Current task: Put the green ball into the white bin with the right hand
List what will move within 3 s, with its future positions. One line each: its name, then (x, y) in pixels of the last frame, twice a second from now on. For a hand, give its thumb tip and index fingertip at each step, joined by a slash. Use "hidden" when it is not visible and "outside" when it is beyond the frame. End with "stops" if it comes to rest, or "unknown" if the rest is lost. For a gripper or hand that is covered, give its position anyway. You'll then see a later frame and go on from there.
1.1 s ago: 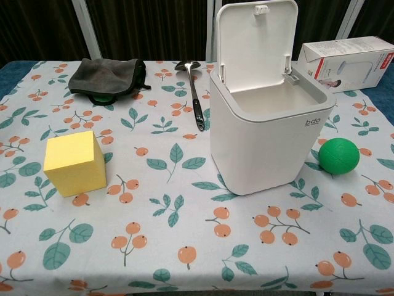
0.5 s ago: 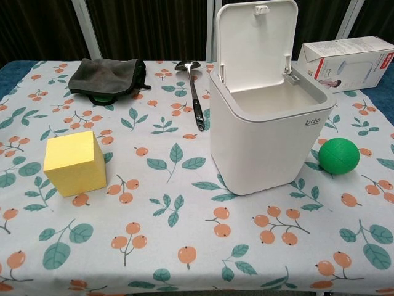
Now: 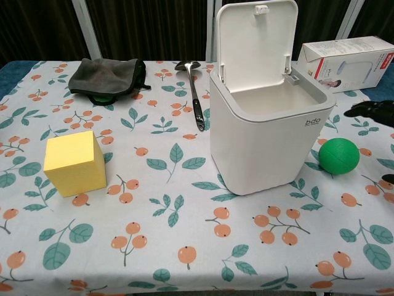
green ball: (339, 156) (339, 156) (342, 157) (390, 93) (376, 42) (309, 59) hidden
right robot hand: (382, 178)/(344, 114) (353, 183)/(323, 129) (351, 175)/(323, 142) (393, 113)/(372, 75) (379, 70)/(358, 18) (321, 87)/(287, 35) (331, 93)/(302, 17)

